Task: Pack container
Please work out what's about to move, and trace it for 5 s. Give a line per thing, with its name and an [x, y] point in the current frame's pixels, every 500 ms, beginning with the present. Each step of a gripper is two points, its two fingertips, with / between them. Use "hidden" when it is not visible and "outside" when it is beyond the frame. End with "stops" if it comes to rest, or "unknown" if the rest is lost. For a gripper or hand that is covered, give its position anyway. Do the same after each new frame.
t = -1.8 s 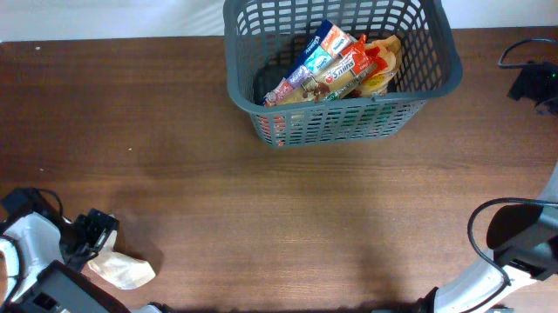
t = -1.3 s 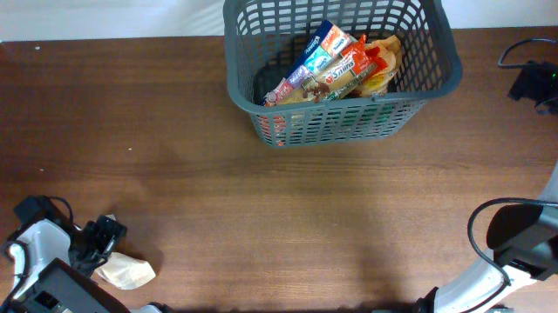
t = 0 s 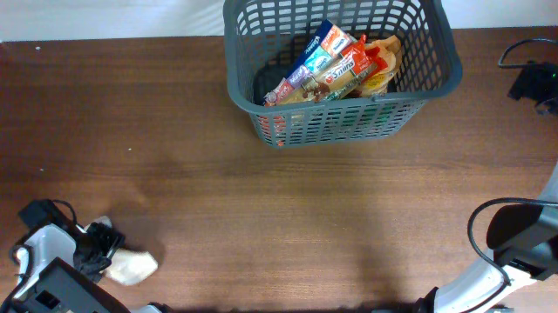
beige pouch: [119, 255] [109, 230] [139, 55] [249, 18] [301, 22] [304, 52] [283, 70] [270, 75] stops
robot's left gripper: [107, 269]/[123, 243] [108, 232]/[108, 232] [142, 35]/[142, 35] outside [304, 3]/[304, 3] [285, 30]/[326, 31] [251, 1]/[298, 4] [168, 22]/[226, 24] [119, 116]/[187, 116] [70, 224]/[143, 225] [60, 263]/[132, 266]

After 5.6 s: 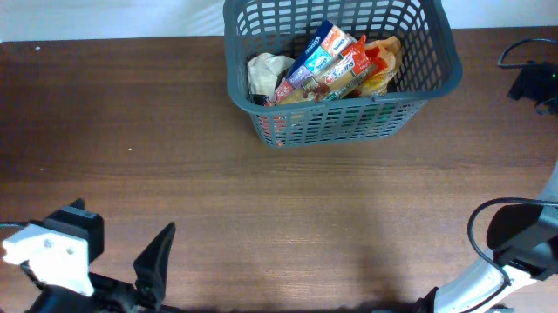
robot's left gripper: [99, 205]/[171, 225] [115, 194]/[183, 212] [139, 179]/[200, 197] [147, 182]/[202, 195] [150, 179]/[203, 191] [155, 181]/[206, 193] [151, 191]/[199, 196] [143, 194]/[192, 194] stops

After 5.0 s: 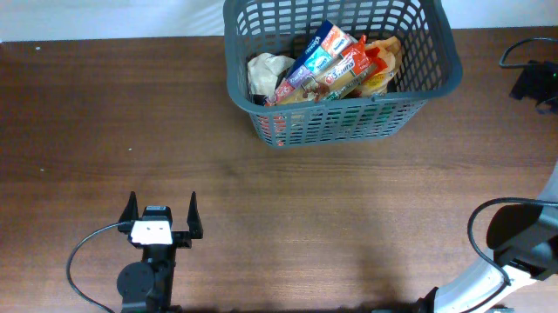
robot's right gripper: [523, 96]/outside [531, 78]/outside [525, 6]/outside [485, 19]/[555, 30] [458, 126]/[520, 130] [436, 164]/[491, 165] [422, 173]/[472, 173] [417, 174]/[466, 175] [405, 181]/[451, 182] [401, 186]/[446, 187] [401, 186]/[446, 187]

